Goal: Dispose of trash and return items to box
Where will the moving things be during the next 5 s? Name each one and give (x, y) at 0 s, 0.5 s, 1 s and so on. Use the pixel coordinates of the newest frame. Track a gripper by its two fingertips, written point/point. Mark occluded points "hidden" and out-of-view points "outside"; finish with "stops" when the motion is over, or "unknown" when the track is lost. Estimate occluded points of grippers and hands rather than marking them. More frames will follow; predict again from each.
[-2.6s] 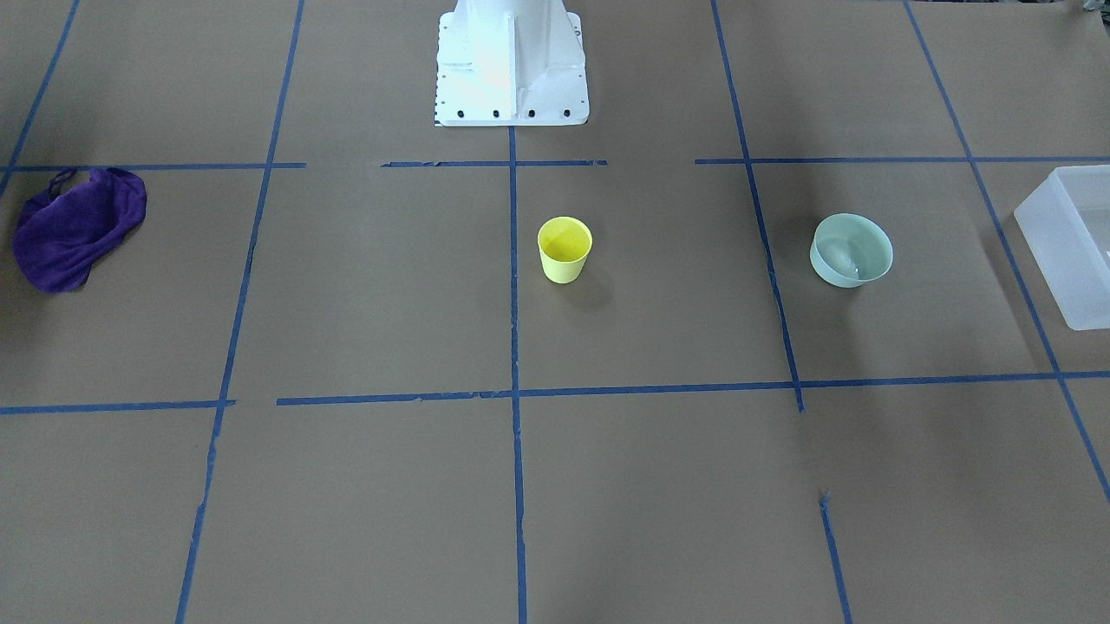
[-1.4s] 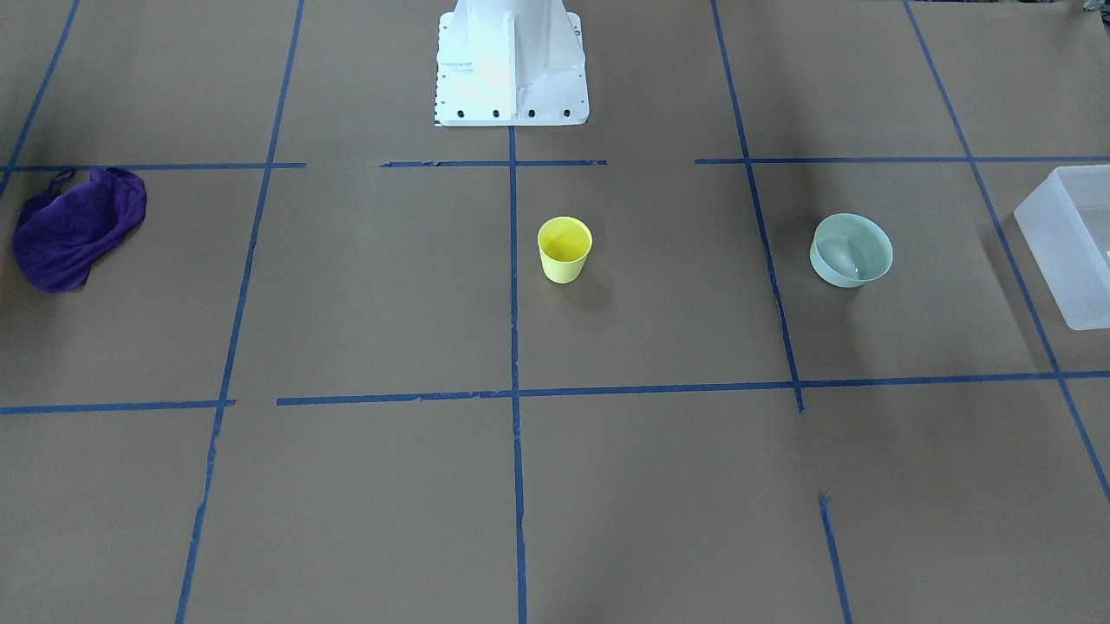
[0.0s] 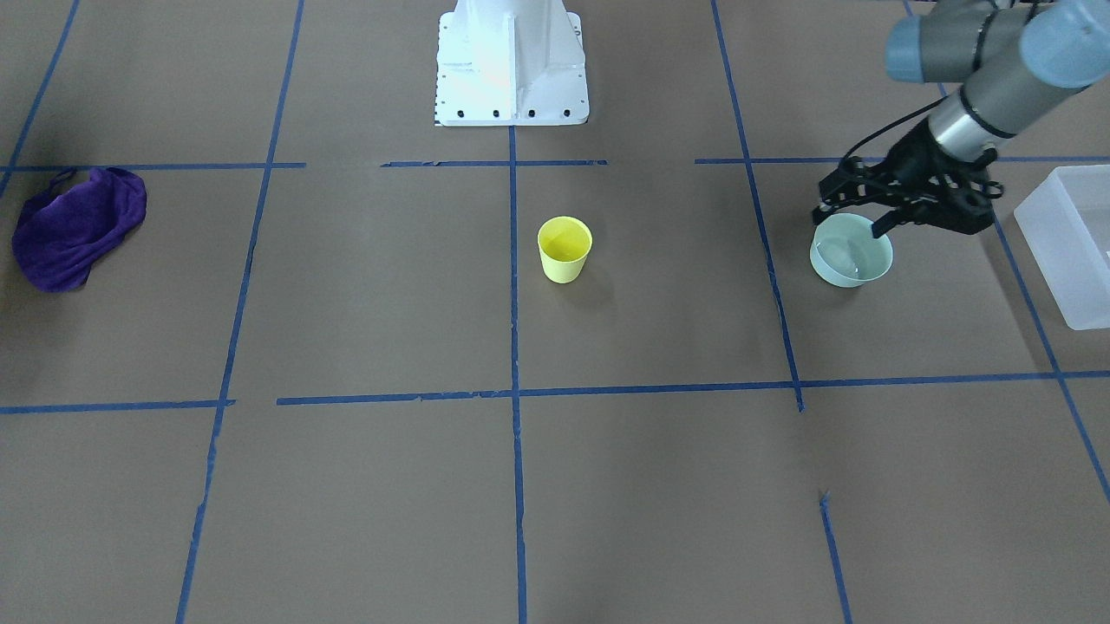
yellow cup: (564, 250) (564, 250) (564, 250) (564, 249) (564, 245) (565, 242) (609, 244) (762, 261) (915, 278) (1002, 288) hidden
robot's left gripper: (877, 233)/(823, 220) (707, 231)/(651, 232) (642, 228)/(584, 231) (625, 237)/(567, 239) (609, 239)/(565, 240) (580, 240)/(576, 240) (608, 246)/(605, 246) (752, 279)/(749, 279) (938, 300)/(934, 300) outside outside
robot's right gripper: outside outside outside outside outside outside outside (52, 251)/outside (58, 193)/(10, 194) (87, 199)/(39, 194) (104, 216)/(63, 212)

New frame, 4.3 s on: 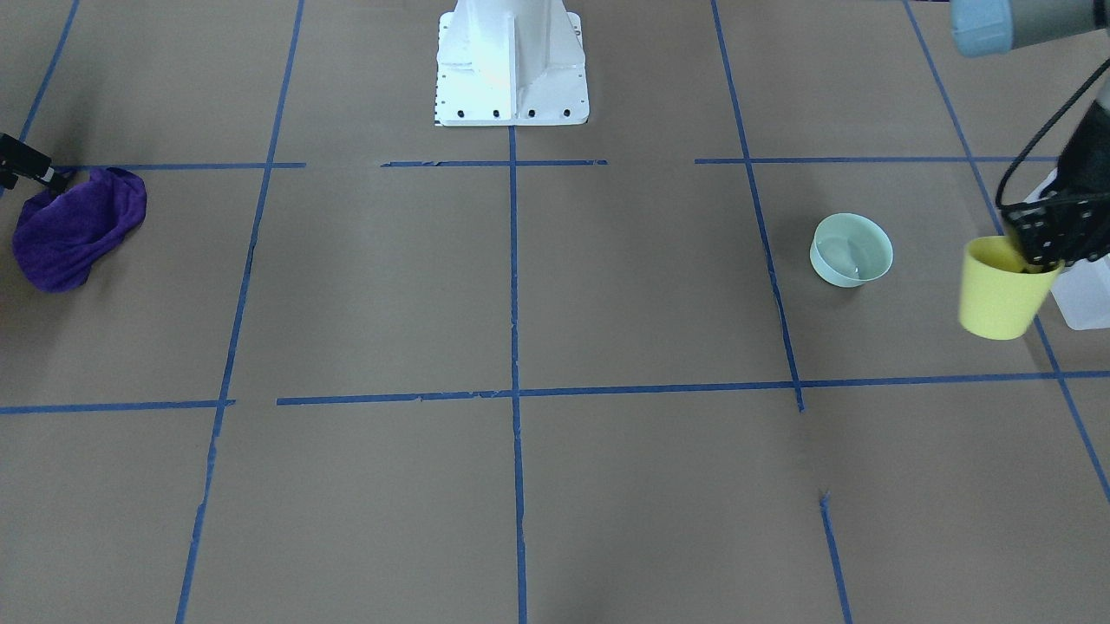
yellow cup: (1002, 288) hidden hidden hidden hidden (1105, 234) stops
purple cloth: (76, 227) (76, 227) (91, 235) (107, 244) (86, 250) (43, 253) hidden hidden hidden hidden hidden
robot's left gripper: (1054, 286)/(1050, 287) outside outside outside outside outside outside outside outside/(1091, 247) (1009, 258)/(957, 252) (944, 259)/(895, 251)
robot's right gripper: (69, 190)/(22, 186) (103, 212)/(56, 208) (97, 214)/(80, 213) (107, 218)/(105, 218) (68, 217)/(66, 218) (1, 208)/outside outside outside outside outside outside

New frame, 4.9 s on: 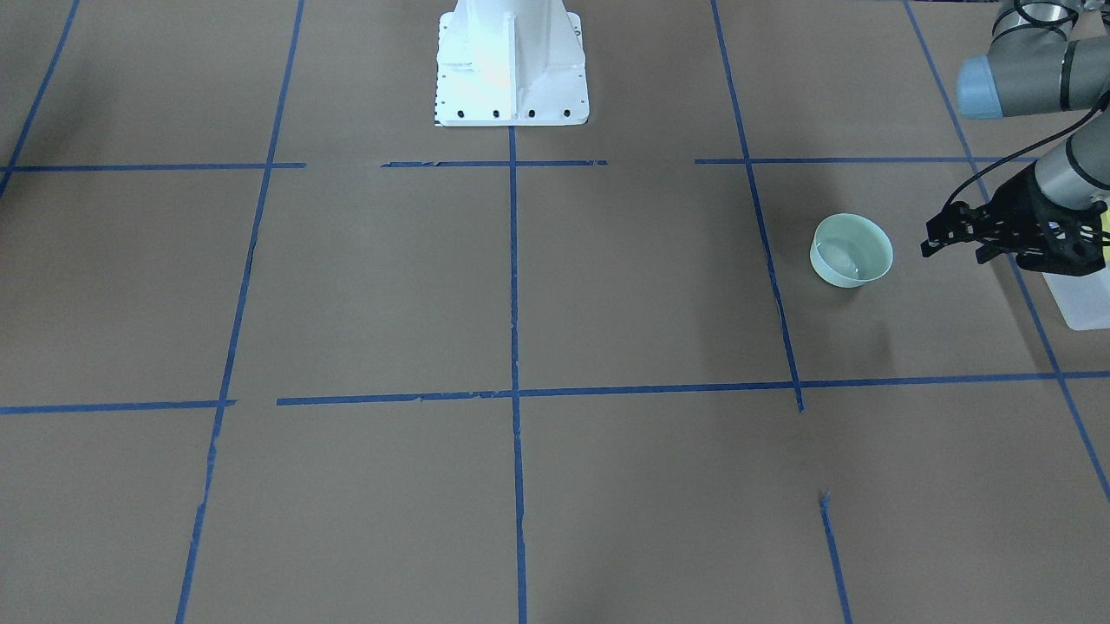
pale green bowl: (852, 250) (852, 250) (852, 250) (841, 242) (884, 238) (1034, 244) hidden hidden hidden hidden hidden
robot's left gripper: (957, 258)/(908, 251) (922, 259)/(874, 250) (900, 263)/(859, 254) (862, 261)/(856, 259) (892, 243)/(890, 242) (1102, 249)/(1100, 248) outside outside outside outside outside

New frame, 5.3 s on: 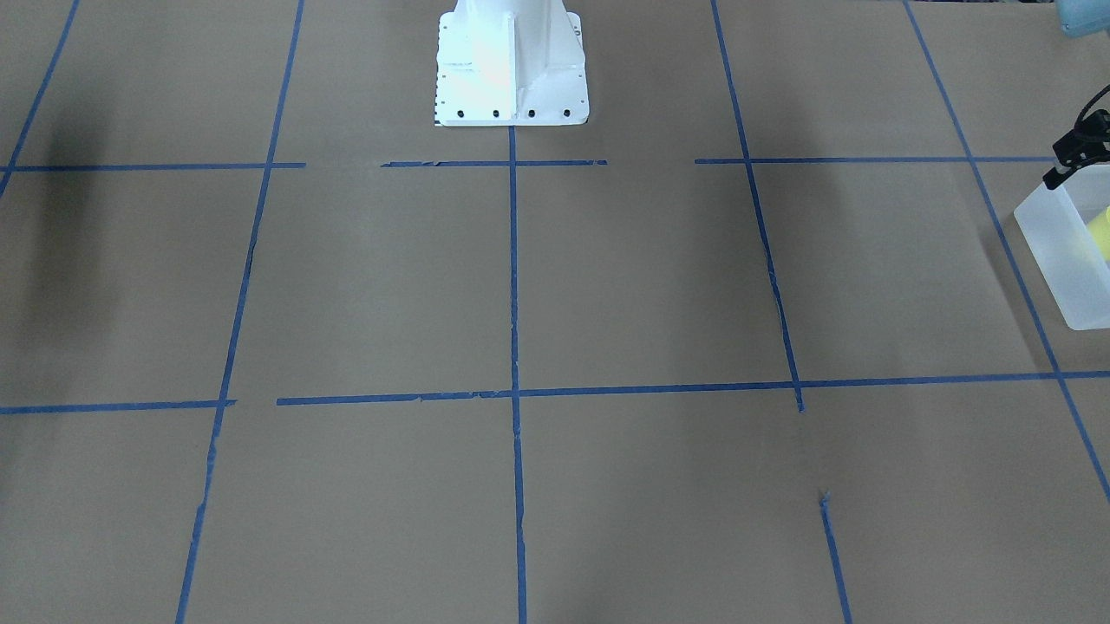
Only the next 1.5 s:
robot's left gripper: outside/(1051, 185) (1085, 173)/(1026, 161) (1107, 193)/(1046, 179) outside

